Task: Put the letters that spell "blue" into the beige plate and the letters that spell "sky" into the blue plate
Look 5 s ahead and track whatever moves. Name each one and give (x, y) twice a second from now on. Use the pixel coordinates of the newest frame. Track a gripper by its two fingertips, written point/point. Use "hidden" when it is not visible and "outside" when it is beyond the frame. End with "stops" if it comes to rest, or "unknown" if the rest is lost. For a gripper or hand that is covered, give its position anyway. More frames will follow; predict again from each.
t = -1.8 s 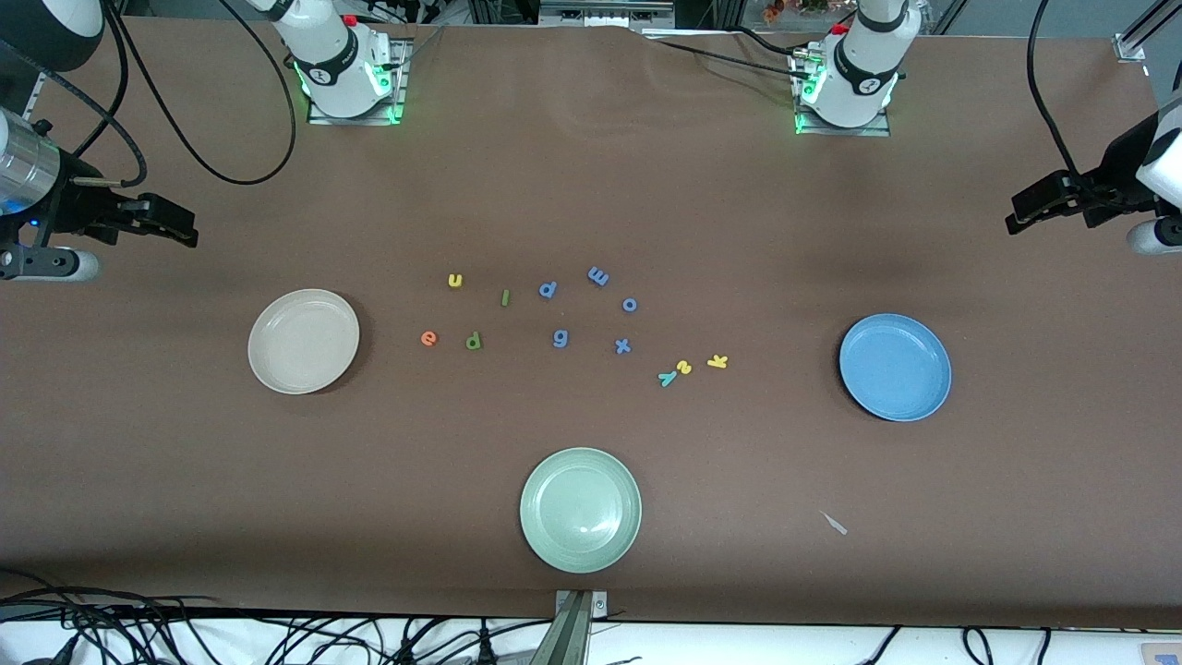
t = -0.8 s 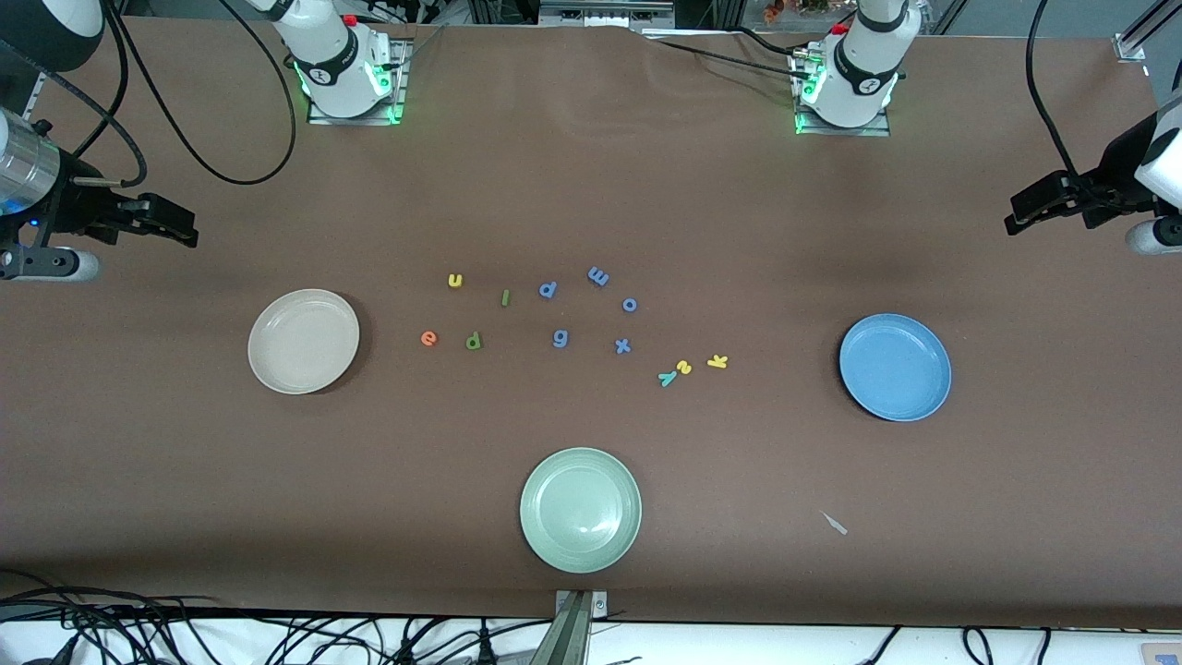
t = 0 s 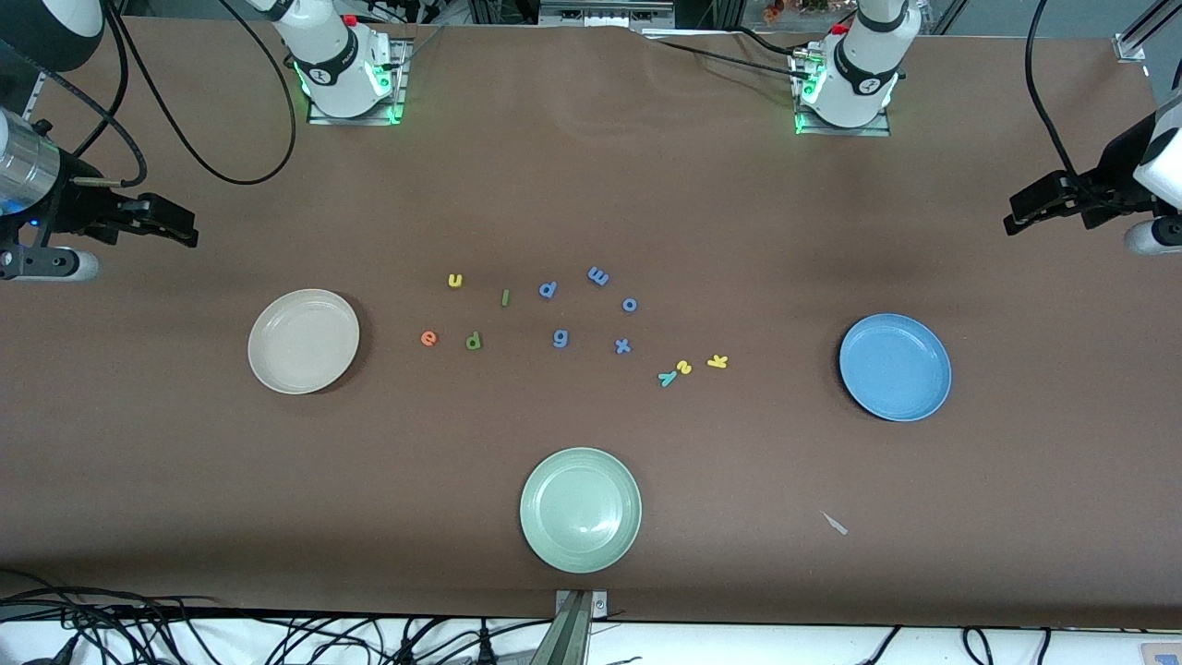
robot's left gripper: (1007, 227)/(1079, 222) (971, 235)/(1043, 234) (946, 253)/(1016, 253) (909, 289)/(975, 291) (839, 305)/(903, 315) (792, 326)/(850, 338) (754, 358)/(807, 370) (709, 370)/(758, 383) (694, 358)/(740, 367) (695, 356)/(739, 365) (705, 361)/(726, 365)
robot's right gripper: (121, 238)/(193, 241) (121, 238)/(193, 241) (135, 248)/(206, 248) (175, 262)/(245, 260) (258, 300)/(321, 291) (321, 330)/(380, 327) (363, 335)/(415, 337) (391, 327)/(438, 330) (400, 330)/(446, 333) (406, 334)/(447, 337) (418, 340)/(435, 341)

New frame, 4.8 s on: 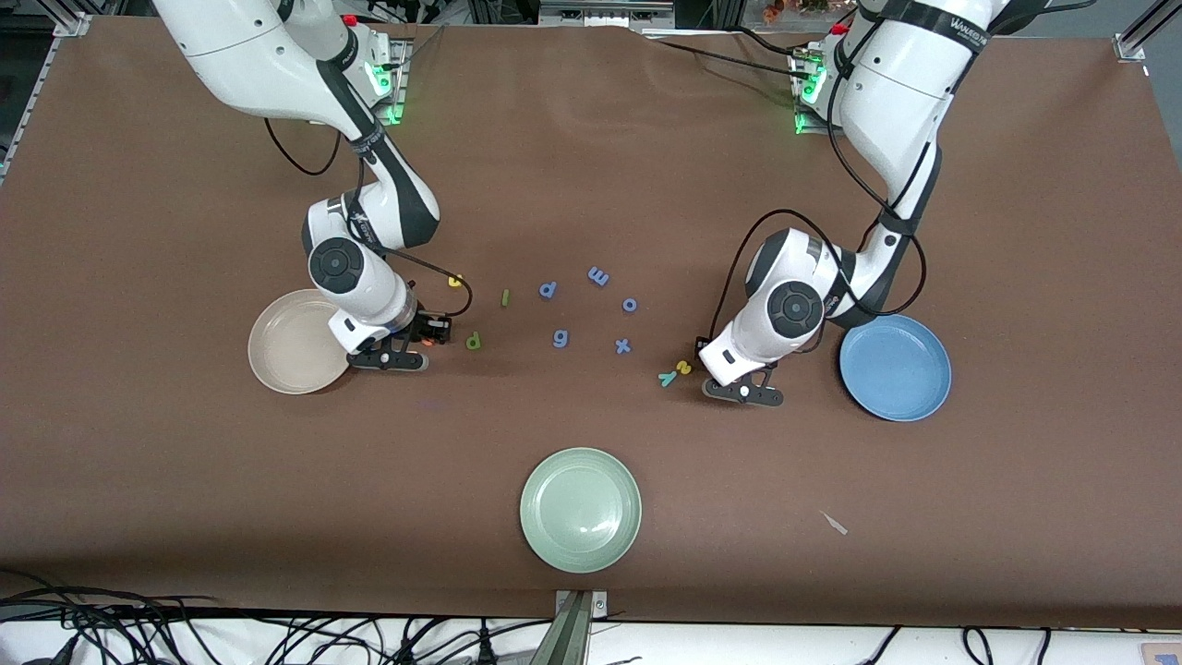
orange letter e: (428, 338) (428, 338) (380, 347) (331, 356) hidden hidden hidden hidden (310, 360) stops
robot's left gripper: (702, 359)/(735, 366) (710, 366)/(729, 369) (803, 393)/(824, 396) (845, 351)/(864, 356) (857, 342)/(877, 349) (865, 341)/(885, 348) (863, 335)/(882, 344) (860, 326)/(878, 336) (853, 335)/(877, 349) (845, 339)/(874, 354) (724, 311)/(754, 333)
robot's right gripper: (414, 338)/(441, 340) (420, 341)/(434, 342) (387, 348)/(401, 348) (303, 355)/(320, 352) (300, 351)/(348, 344) (355, 328)/(405, 328) (392, 296)/(438, 297) (414, 279)/(460, 282) (428, 274)/(473, 276) (434, 275)/(471, 277) (448, 278)/(460, 278)

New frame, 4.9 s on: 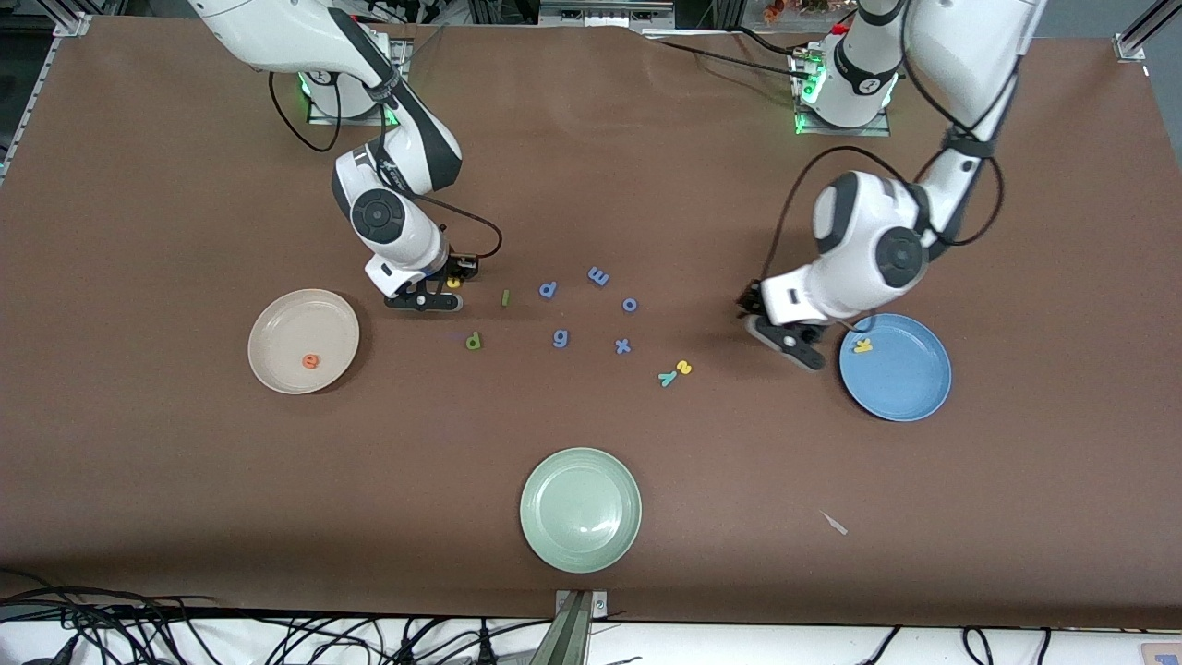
yellow letter u: (454, 281) (445, 292) (380, 314) (339, 332) stops
green letter l: (504, 297) (504, 297) (504, 297) (504, 297) (504, 297) (504, 297) (504, 297) (504, 297) (515, 301) (542, 310) (554, 314)
yellow letter s: (683, 368) (683, 368) hidden hidden hidden hidden (847, 376) (861, 377) hidden (863, 379) (863, 379)
blue letter g: (560, 338) (560, 338) (560, 338) (560, 338) (560, 338) (560, 338) (560, 338) (560, 338) (567, 343) (583, 353) (591, 358)
robot's left gripper: (739, 315)/(770, 336) (667, 327)/(698, 348) (667, 357)/(698, 376) (664, 360)/(691, 376) (674, 369)/(686, 376) (758, 376)/(770, 384) (852, 372)/(863, 381) (850, 364)/(878, 388) (779, 350)/(809, 382) (659, 323)/(690, 352) (642, 342)/(672, 371)
robot's right gripper: (447, 278)/(460, 278) (440, 288)/(452, 288) (368, 312)/(381, 311) (316, 329)/(332, 325) (319, 334)/(362, 327) (395, 311)/(444, 313) (472, 286)/(518, 293) (483, 280)/(526, 287) (498, 285)/(515, 288) (499, 298)/(500, 298) (491, 305)/(494, 305)

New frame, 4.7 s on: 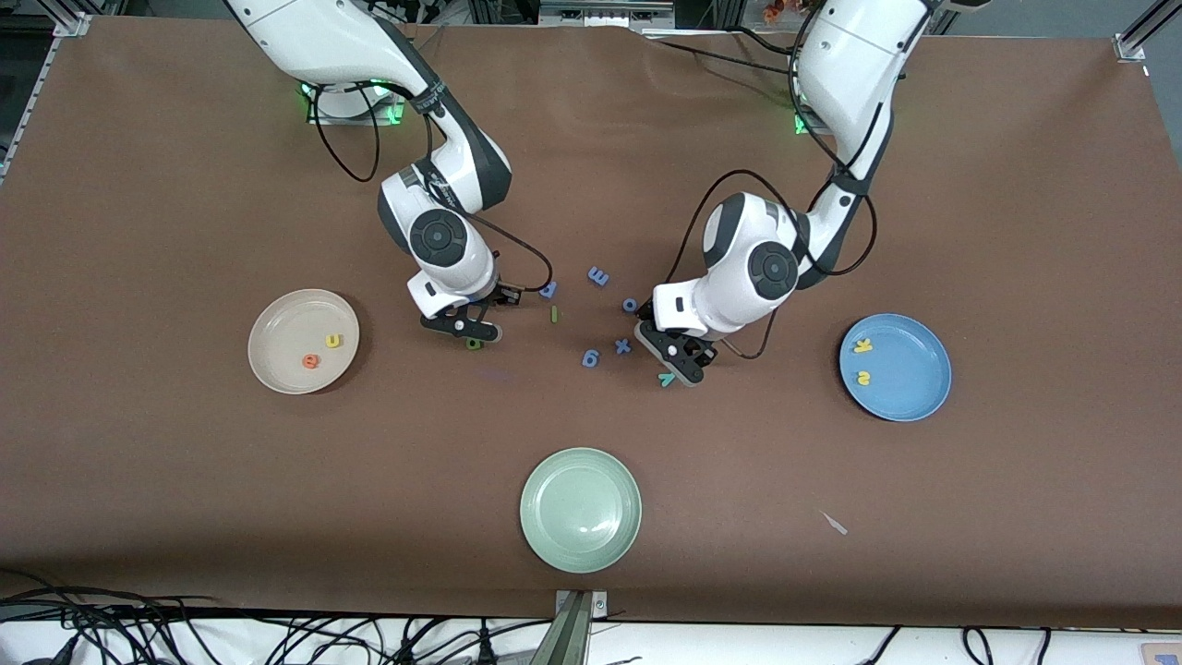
green letter l: (554, 314) (554, 314) (554, 314) (554, 314) (554, 314) (554, 314) (554, 314) hidden hidden (320, 343) (314, 349)
robot's left gripper: (639, 330)/(669, 359) (645, 349)/(675, 378) (644, 358)/(674, 386) (646, 362)/(671, 386) (653, 371)/(668, 386) (663, 379)/(671, 387) (711, 377)/(722, 388) (665, 353)/(695, 380) (645, 365)/(674, 393) (650, 369)/(677, 398) (657, 380)/(673, 396)
robot's right gripper: (492, 302)/(492, 302) (489, 306)/(503, 309) (509, 301)/(555, 307) (527, 307)/(572, 310) (533, 311)/(571, 314) (544, 312)/(564, 313) (552, 313)/(556, 313) (495, 326)/(499, 327) (382, 334)/(387, 335) (306, 340)/(311, 339) (300, 342)/(327, 339)

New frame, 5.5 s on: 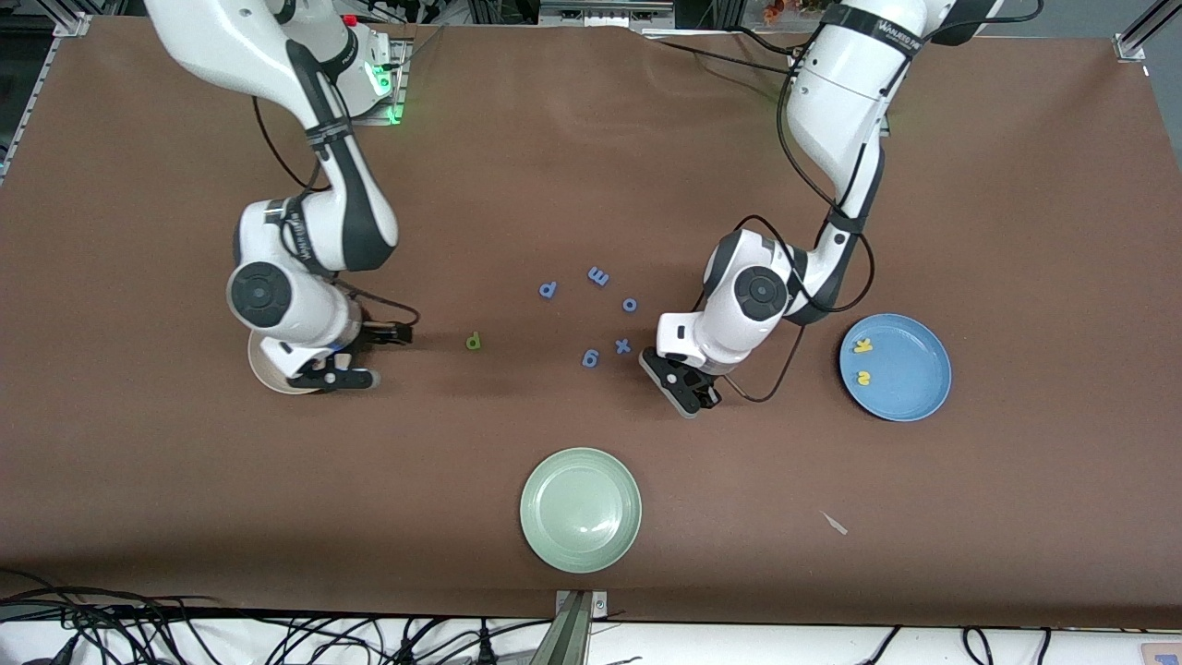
green letter b: (473, 340) (473, 340) hidden hidden hidden hidden hidden hidden (316, 336) hidden (318, 336)
robot's left gripper: (667, 387)/(675, 397) (757, 378)/(767, 388) (873, 353)/(885, 362) (875, 330)/(905, 355) (903, 282)/(950, 319) (919, 189)/(980, 225) (958, 163)/(1031, 184) (938, 183)/(1013, 193) (999, 200)/(1079, 201) (1002, 205)/(1081, 205) (977, 200)/(1053, 204)
robot's right gripper: (352, 339)/(402, 340) (421, 336)/(469, 339) (441, 341)/(488, 342) (446, 344)/(492, 344) (459, 346)/(483, 346) (464, 347)/(478, 347) (457, 348)/(471, 348) (343, 347)/(358, 343) (286, 337)/(311, 330) (278, 341)/(331, 327) (292, 329)/(348, 319)

